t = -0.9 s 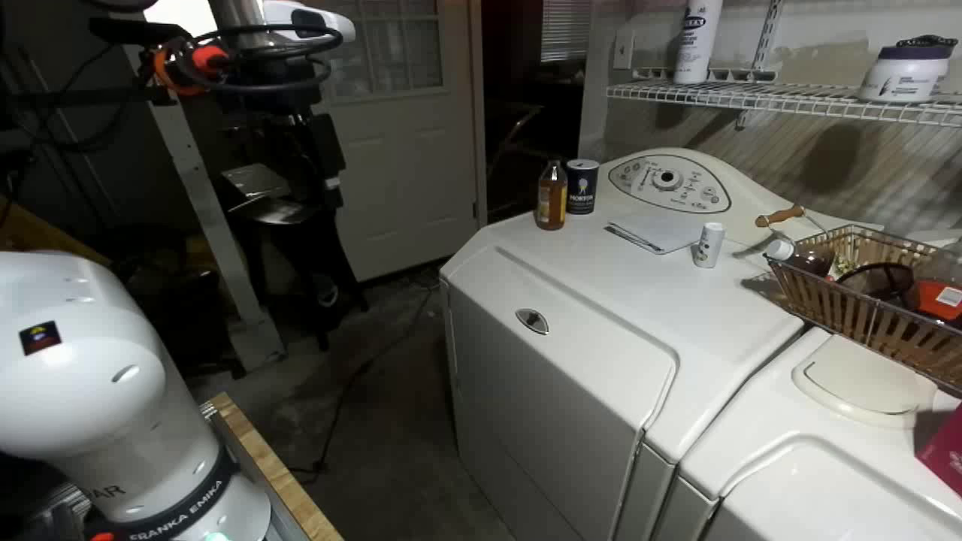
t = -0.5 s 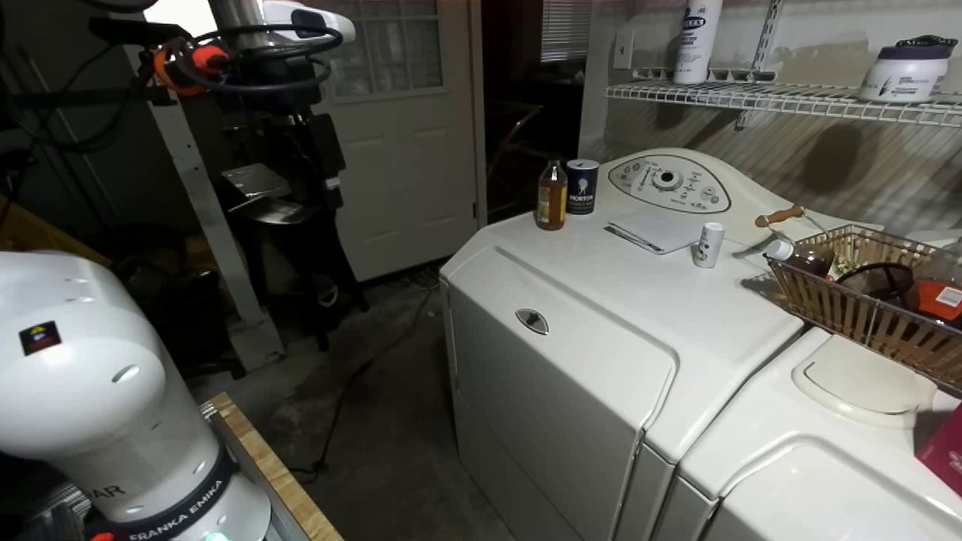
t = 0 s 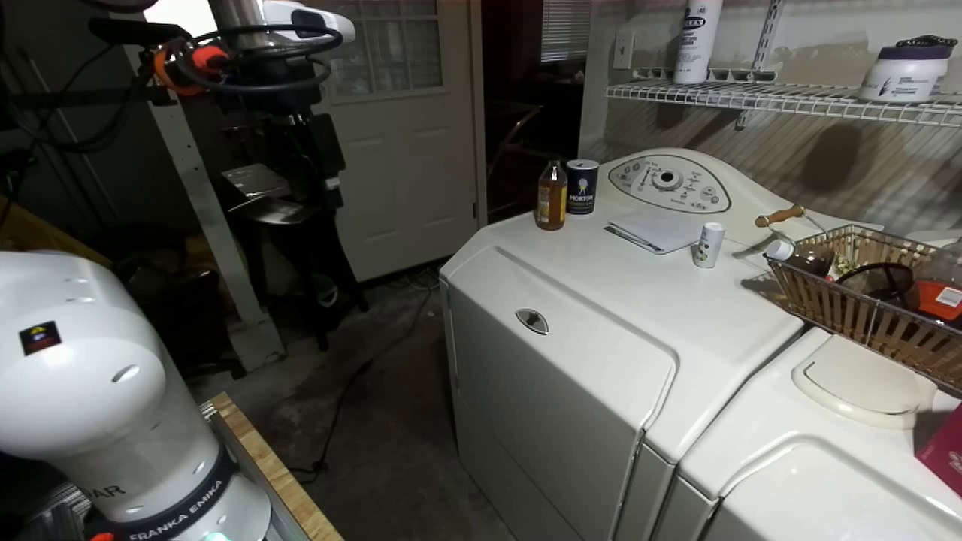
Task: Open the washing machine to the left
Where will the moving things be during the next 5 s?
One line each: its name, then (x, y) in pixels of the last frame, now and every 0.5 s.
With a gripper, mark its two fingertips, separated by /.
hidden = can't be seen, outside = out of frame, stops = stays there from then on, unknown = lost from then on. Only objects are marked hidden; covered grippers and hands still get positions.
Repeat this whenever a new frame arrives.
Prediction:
gripper: (338, 207)/(309, 198) (397, 202)/(352, 195) (485, 234)/(431, 233) (534, 251)/(485, 259) (542, 261)/(495, 267) (548, 267)/(503, 274) (574, 294)/(534, 304) (592, 307)/(556, 318) (591, 320)/(559, 329) stops

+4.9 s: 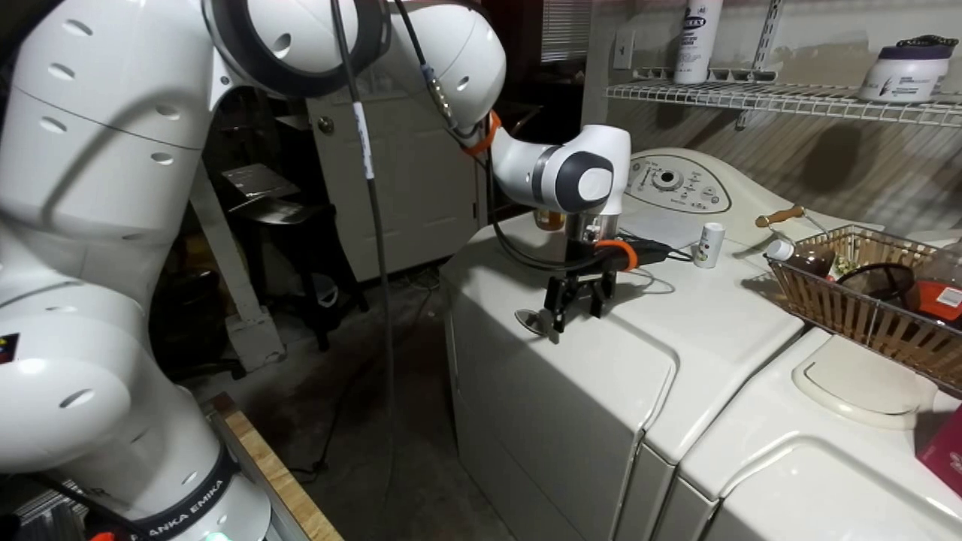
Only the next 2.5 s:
white washing machine door: (547, 382) (527, 396) (482, 409) (434, 422) (411, 428) (408, 427)
gripper: (595, 322)/(561, 331) (580, 343)/(543, 351) (560, 408)/(515, 411) (588, 366)/(540, 373) (586, 343)/(534, 336) (599, 315)/(549, 299)

